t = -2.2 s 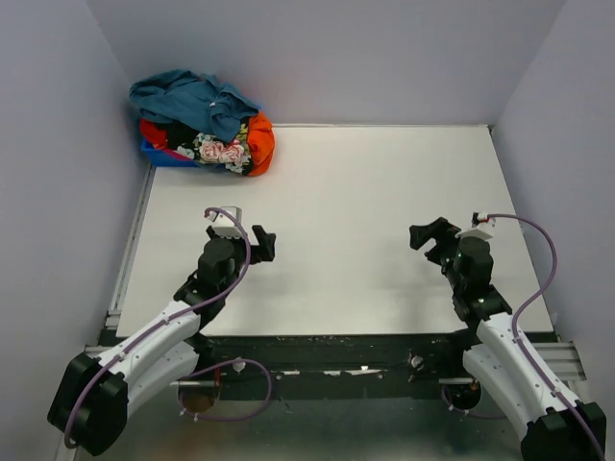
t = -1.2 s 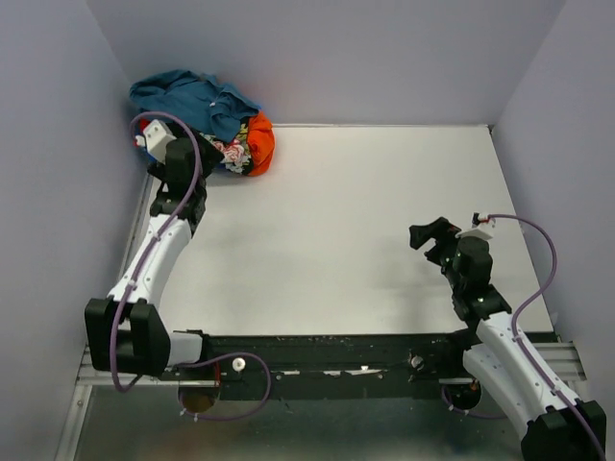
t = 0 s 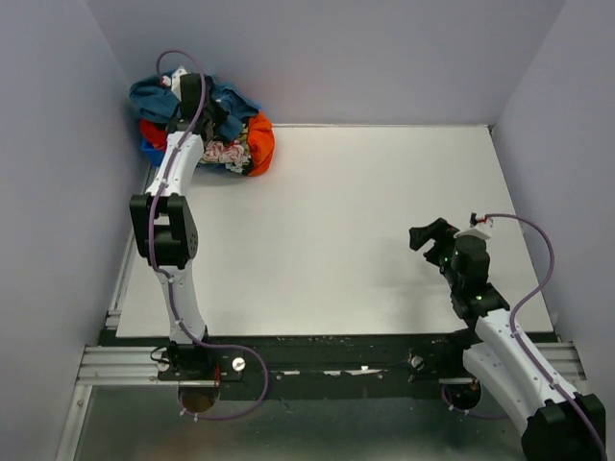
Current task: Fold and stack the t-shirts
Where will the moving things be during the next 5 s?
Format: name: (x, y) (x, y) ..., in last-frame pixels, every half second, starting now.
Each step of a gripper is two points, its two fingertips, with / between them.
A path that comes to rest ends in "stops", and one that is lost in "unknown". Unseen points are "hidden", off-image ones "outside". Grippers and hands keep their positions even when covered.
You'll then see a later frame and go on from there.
teal t-shirt: (195, 103) (245, 114) (381, 182) (363, 255) (363, 255) (363, 255) (365, 255) (373, 252) (376, 253) (373, 257) (373, 257)
robot's left gripper: (222, 113)/(222, 113) (291, 52)/(291, 52) (322, 67)/(322, 67) (236, 207)/(264, 199) (249, 209)/(277, 203) (264, 209)/(291, 206) (262, 211)/(288, 209) (262, 208)/(289, 207) (291, 205)/(316, 208) (304, 216)/(329, 217) (310, 240)/(332, 240)
robot's right gripper: (413, 229)/(436, 240) (415, 227)/(437, 239) (421, 224)/(443, 236) (415, 234)/(437, 245) (438, 239)/(457, 255) (452, 239)/(465, 254) (451, 227)/(459, 238) (460, 223)/(460, 223) (474, 218)/(474, 218) (467, 231)/(467, 231) (465, 232)/(465, 232)

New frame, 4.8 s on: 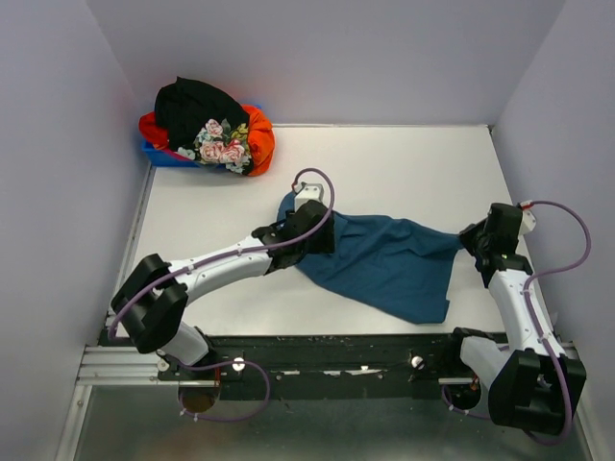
teal t-shirt: (373, 257) (373, 257) (371, 256) (363, 182) (364, 166) (378, 182) (354, 221) (322, 235) (344, 196) stops
robot's left gripper: (310, 238)/(332, 239) (314, 242)/(332, 242) (326, 213)/(326, 213) (264, 118)/(264, 118) (220, 125)/(220, 125) (182, 112)/(182, 112) (99, 91)/(99, 91) (222, 95)/(222, 95) (261, 102)/(261, 102) (258, 108)/(282, 95) (242, 203)/(269, 191)
robot's right gripper: (465, 233)/(465, 233) (465, 232)/(465, 232) (465, 231)/(465, 231) (488, 166)/(488, 166) (520, 136)/(520, 136) (560, 126)/(560, 126) (612, 145)/(612, 145) (494, 150)/(494, 150) (467, 121)/(468, 121) (465, 144)/(480, 163) (472, 227)/(480, 239)

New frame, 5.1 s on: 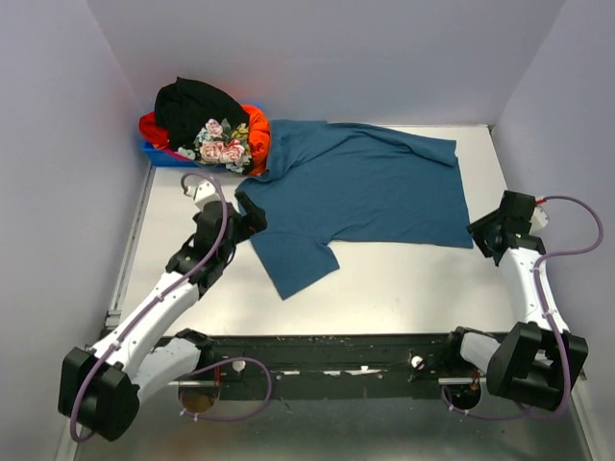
robot's left gripper: (236, 222)/(263, 210) (239, 272)/(263, 260) (242, 273)/(265, 262) (244, 274)/(267, 263) (254, 280)/(273, 272) (265, 299)/(284, 293) (270, 297)/(286, 292) (284, 287)/(284, 287) (273, 279)/(273, 279) (269, 291)/(269, 291) (274, 250)/(274, 250)
robot's right gripper: (471, 230)/(479, 241) (469, 234)/(477, 245) (469, 239)/(476, 250) (470, 245)/(472, 247) (472, 247)/(472, 247) (471, 250)/(471, 250) (471, 250)/(471, 250) (471, 250)/(471, 250) (474, 248)/(474, 248) (479, 266)/(479, 266) (474, 264)/(474, 264)

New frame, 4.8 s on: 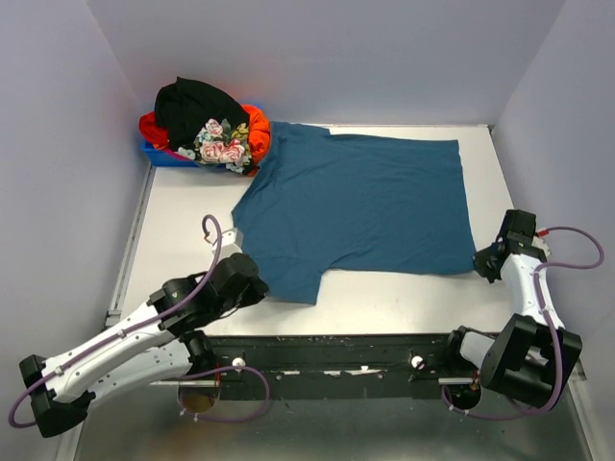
teal t-shirt: (346, 207) (353, 197) (355, 190) (355, 186) stops
robot's left gripper: (267, 287)/(267, 287) (268, 220)/(268, 220) (266, 178)/(266, 178) (274, 151)/(274, 151) (272, 138)/(272, 138) (273, 141)/(278, 140) (258, 149)/(282, 140) (243, 205)/(263, 194) (238, 204)/(256, 192) (237, 209)/(254, 196) (237, 219)/(249, 208)
robot's right gripper: (478, 269)/(478, 269) (475, 245)/(475, 245) (474, 223)/(474, 223) (472, 219)/(472, 219) (473, 206)/(473, 206) (469, 197)/(472, 211) (471, 213)/(476, 228) (465, 236)/(467, 244) (465, 231)/(468, 239) (465, 234)/(465, 234) (468, 239)/(468, 239)

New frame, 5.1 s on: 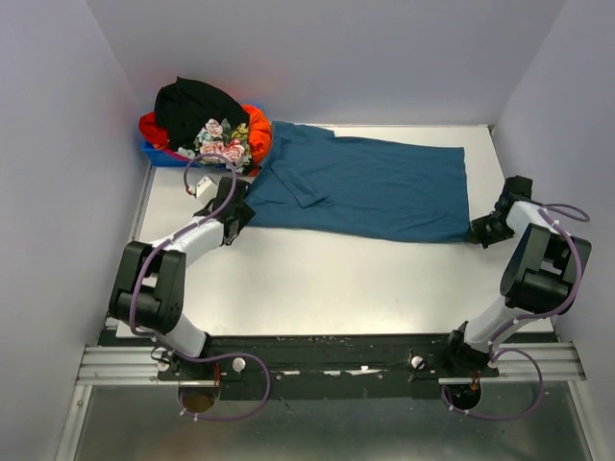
teal t-shirt: (357, 185) (357, 185) (353, 199) (348, 212) (346, 222) stops
robot's left gripper: (234, 225)/(246, 213) (235, 224)/(243, 216) (236, 213)/(236, 213) (225, 231)/(225, 231) (216, 259)/(216, 259) (199, 266)/(216, 243) (225, 246)/(245, 231) (241, 245)/(251, 240) (239, 250)/(250, 243) stops
robot's right gripper: (468, 241)/(468, 241) (468, 241)/(468, 241) (468, 237)/(468, 237) (462, 270)/(462, 270) (468, 284)/(468, 284) (480, 253)/(483, 259) (400, 224)/(400, 224) (292, 231)/(292, 231) (280, 239)/(280, 239) (299, 234)/(299, 234) (314, 214)/(314, 214)

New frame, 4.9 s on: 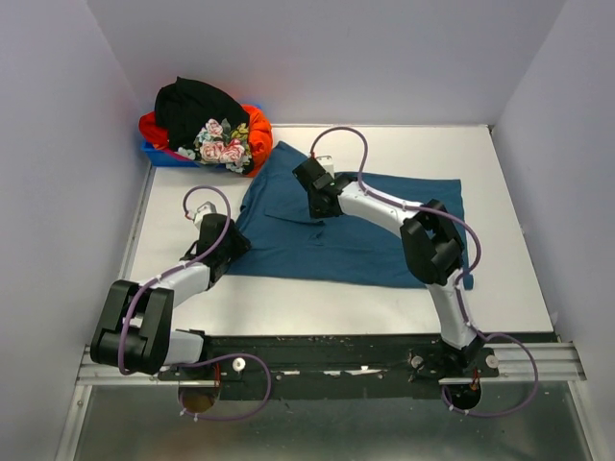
robot's left gripper: (237, 248)/(248, 240) (236, 248)/(247, 241) (236, 249)/(247, 242) (235, 249)/(246, 242) (226, 242)/(238, 234) (227, 252)/(239, 244) (245, 248)/(245, 248) (244, 257)/(244, 257) (242, 254)/(242, 254) (259, 201)/(267, 197) (269, 154)/(286, 149)
robot's right gripper: (320, 215)/(320, 215) (288, 213)/(288, 213) (289, 220)/(289, 220) (305, 198)/(305, 198) (347, 231)/(347, 231) (374, 273)/(374, 273) (375, 278)/(375, 278) (377, 284)/(377, 284) (384, 280)/(384, 280) (390, 243)/(390, 243) (384, 227)/(384, 227)

